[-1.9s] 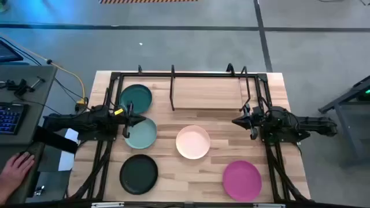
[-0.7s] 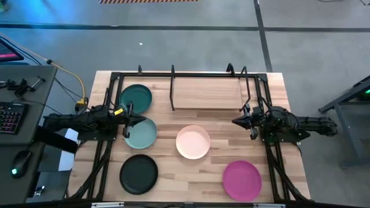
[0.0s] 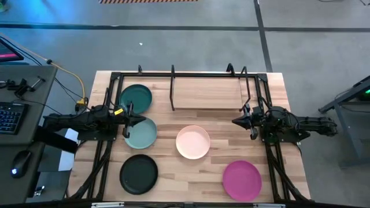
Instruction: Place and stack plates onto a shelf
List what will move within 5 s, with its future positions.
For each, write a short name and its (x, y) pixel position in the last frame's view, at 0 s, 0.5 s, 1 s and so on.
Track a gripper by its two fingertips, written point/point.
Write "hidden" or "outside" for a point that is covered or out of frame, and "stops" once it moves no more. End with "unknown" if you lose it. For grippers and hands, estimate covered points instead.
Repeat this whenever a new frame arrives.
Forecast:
robot's right gripper: (232, 122)/(232, 122) (232, 122)/(232, 122) (232, 122)/(232, 122) (232, 122)/(232, 122) (232, 122)/(232, 122) (253, 90)/(253, 90) (230, 101)/(230, 100) (241, 148)/(243, 142) (247, 163)/(249, 156) (243, 166)/(245, 159) (245, 162)/(245, 162)

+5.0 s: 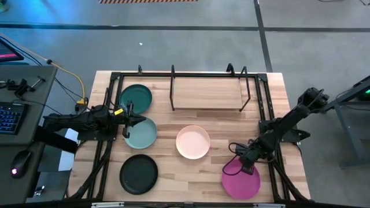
magenta plate: (240, 179) (220, 168) (209, 106) (219, 94) (223, 91) (224, 94) (223, 94) (223, 94) (223, 93) stops
robot's right gripper: (245, 162)/(245, 162) (230, 151)/(230, 151) (224, 110)/(225, 110) (231, 104)/(231, 104) (234, 103)/(234, 103) (236, 103)/(236, 104) (234, 101)/(238, 105) (221, 104)/(225, 107) (218, 114)/(219, 114) (218, 109)/(218, 109) (219, 105)/(219, 105)

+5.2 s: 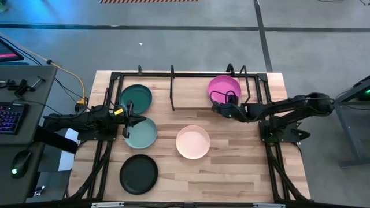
dark teal plate: (135, 99) (135, 99) (135, 99) (135, 99) (135, 99) (135, 99) (135, 99) (135, 99) (132, 92) (155, 66) (172, 70)
robot's left gripper: (146, 119)/(146, 119) (146, 119)/(146, 119) (145, 116)/(145, 116) (139, 104)/(139, 104) (140, 109)/(143, 114) (138, 111)/(143, 114) (142, 110)/(147, 114) (143, 111)/(144, 111) (143, 99)/(143, 100) (158, 78)/(158, 78) (195, 85)/(195, 85)
robot's right gripper: (214, 107)/(214, 107) (202, 120)/(202, 120) (202, 115)/(202, 115) (202, 109)/(202, 109) (202, 109)/(202, 109) (202, 111)/(202, 111) (202, 111)/(202, 111) (202, 111)/(202, 111) (202, 112)/(202, 112) (203, 109)/(203, 109) (217, 98)/(217, 98)

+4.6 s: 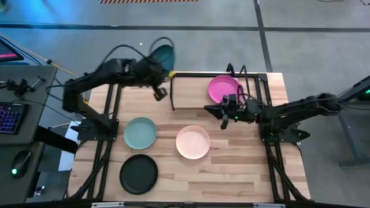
dark teal plate: (160, 61) (174, 73) (189, 84) (193, 90) (191, 89) stops
robot's left gripper: (165, 78)/(165, 78) (197, 88)/(197, 88) (196, 99)/(196, 99) (193, 104)/(193, 104) (193, 101)/(193, 103) (192, 99)/(193, 104) (194, 97)/(196, 102) (172, 105)/(172, 110) (164, 116)/(165, 121) (164, 120)/(164, 124) (164, 119)/(165, 124)
robot's right gripper: (205, 107)/(205, 107) (218, 97)/(218, 97) (217, 98)/(217, 98) (217, 98)/(217, 98) (217, 98)/(217, 98) (217, 98)/(217, 98) (217, 100)/(217, 100) (216, 102)/(216, 102) (216, 102)/(216, 102) (208, 133)/(208, 131) (206, 135)/(211, 130)

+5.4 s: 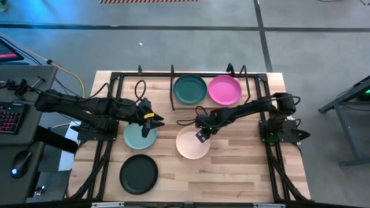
pale pink plate: (193, 142) (195, 144) (207, 136) (221, 96) (226, 86) (226, 88) (225, 90) stops
robot's left gripper: (164, 119)/(165, 124) (164, 119)/(164, 124) (164, 119)/(165, 123) (164, 118)/(165, 122) (164, 118)/(165, 122) (164, 118)/(165, 122) (164, 118)/(165, 122) (164, 115)/(165, 119) (167, 103)/(167, 108) (166, 105)/(166, 109) (135, 133)/(138, 136)
robot's right gripper: (205, 136)/(210, 132) (208, 137)/(209, 136) (218, 123)/(218, 123) (242, 89)/(242, 89) (243, 86)/(243, 86) (241, 86)/(241, 86) (239, 86)/(244, 86) (234, 84)/(240, 82) (216, 99)/(217, 95) stops

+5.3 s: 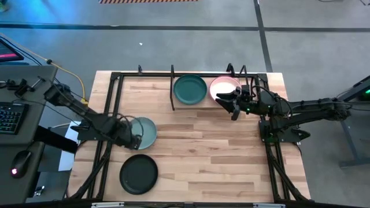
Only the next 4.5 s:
light blue plate: (140, 133) (140, 133) (140, 133) (141, 133) (144, 137) (151, 135) (175, 125) (199, 92) (199, 85) (194, 86)
black plate: (139, 174) (139, 174) (139, 174) (139, 174) (136, 183) (135, 188) stops
robot's left gripper: (125, 144)/(129, 145) (123, 143)/(128, 143) (125, 143)/(130, 143) (128, 145)/(133, 145) (131, 144)/(131, 144) (132, 130)/(132, 130) (157, 120)/(157, 120) (186, 78)/(186, 78) (184, 75)/(184, 75) (181, 77)/(181, 77)
robot's right gripper: (216, 99)/(217, 96) (216, 100)/(217, 96) (216, 100)/(216, 96) (216, 100)/(216, 96) (216, 100)/(216, 97) (216, 99)/(217, 96) (217, 96)/(218, 93) (222, 90)/(222, 86) stops

